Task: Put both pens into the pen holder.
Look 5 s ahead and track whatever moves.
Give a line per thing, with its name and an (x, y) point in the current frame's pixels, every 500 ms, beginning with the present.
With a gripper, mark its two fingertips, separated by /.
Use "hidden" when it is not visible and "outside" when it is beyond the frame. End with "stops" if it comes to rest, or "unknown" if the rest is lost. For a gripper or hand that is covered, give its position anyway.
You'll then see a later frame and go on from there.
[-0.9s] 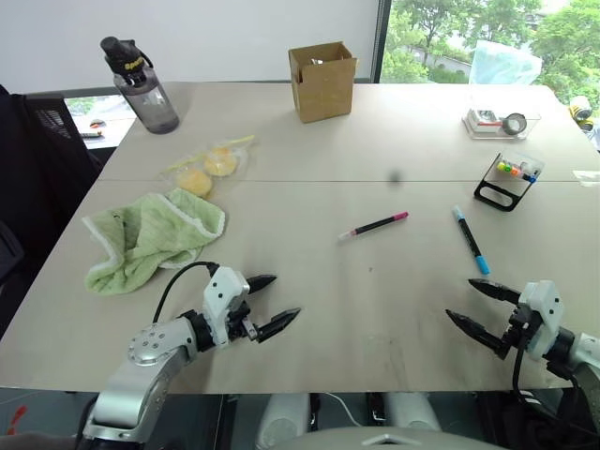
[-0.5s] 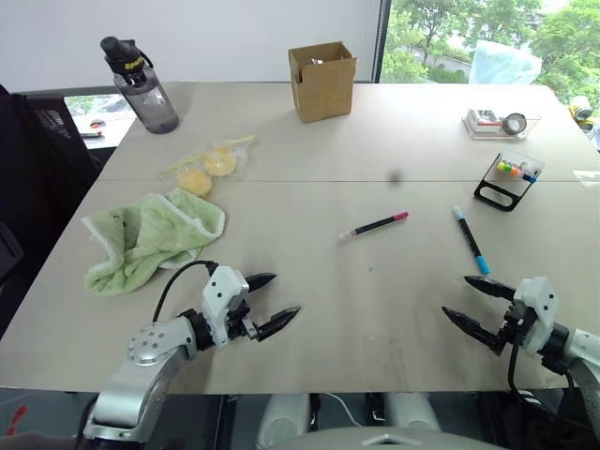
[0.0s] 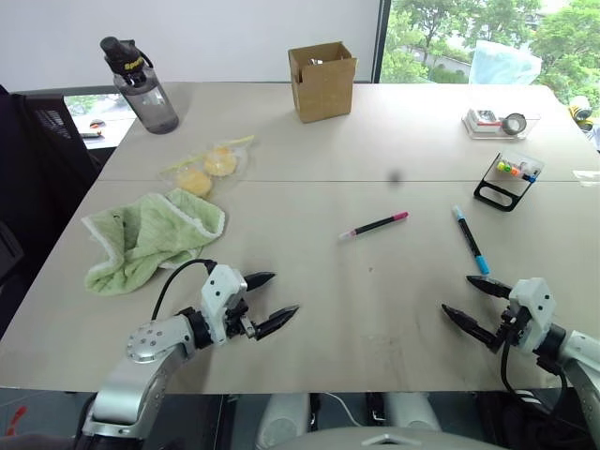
black pen with blue ends: (471, 240) (471, 240) (464, 242) (453, 249) (391, 223) (369, 212) (366, 235) (373, 247) (410, 214) (509, 157) (511, 161)
left gripper: (276, 274)/(299, 306) (272, 235)/(292, 271) (279, 232)/(294, 273) (289, 224)/(303, 266) (333, 189)/(349, 209) (352, 182)/(361, 189) (368, 211)/(371, 221) (381, 227)/(384, 244) (369, 200)/(378, 232) (342, 160)/(364, 193) (357, 149)/(381, 181)
right gripper: (442, 304)/(466, 277) (446, 245)/(481, 226) (456, 248)/(468, 242) (449, 254)/(456, 249) (392, 233)/(398, 228) (368, 239)/(383, 228) (358, 260)/(375, 239) (351, 257)/(360, 247) (385, 216)/(392, 211) (493, 142)/(502, 140) (502, 143)/(512, 140)

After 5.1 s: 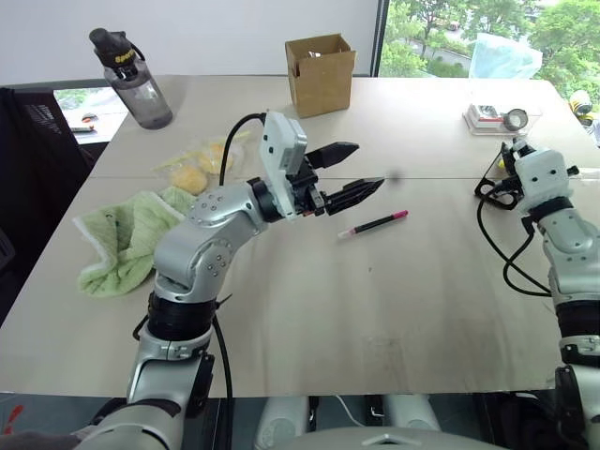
black pen with blue ends: (512, 162) (497, 170) (502, 172) (502, 172) (502, 172) (502, 172) (502, 172) hidden (502, 172) stops
black pen with pink ends: (373, 226) (373, 226) (373, 226) (373, 226) (380, 215) (413, 183) (423, 177) (451, 158) (517, 164) (526, 157) (529, 155)
left gripper: (360, 146)/(384, 179) (364, 147)/(389, 181) (326, 200)/(346, 229) (352, 217)/(367, 243) (362, 222)/(366, 227) (386, 205)/(391, 210) (383, 198)/(392, 210) (363, 153)/(382, 186) (386, 155)/(409, 187) (397, 149)/(424, 177) (397, 150)/(426, 179)
right gripper: (503, 143)/(514, 141) (489, 153)/(538, 132) (411, 199)/(442, 174) (428, 252)/(456, 228) (424, 238)/(452, 222) (407, 185)/(421, 178) (418, 159)/(425, 155) (434, 151)/(444, 142) (516, 144)/(530, 136) (524, 134)/(540, 132) (528, 132)/(544, 131)

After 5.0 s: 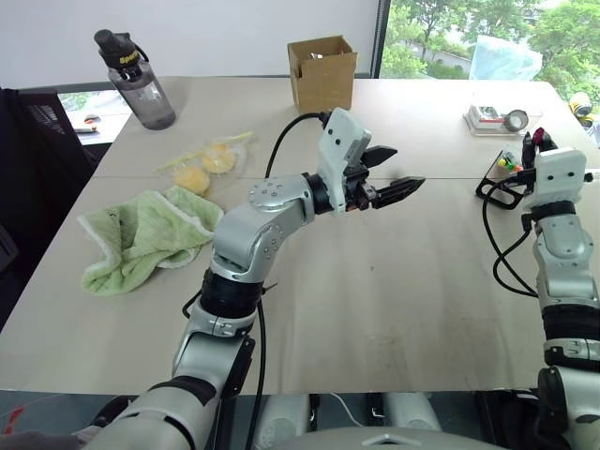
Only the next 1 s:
black pen with pink ends: (529, 155) hidden (507, 175)
left gripper: (397, 150)/(426, 179) (398, 151)/(427, 181) (358, 144)/(383, 175)
right gripper: (528, 132)/(544, 131) (503, 132)/(565, 119) (473, 148)/(527, 126)

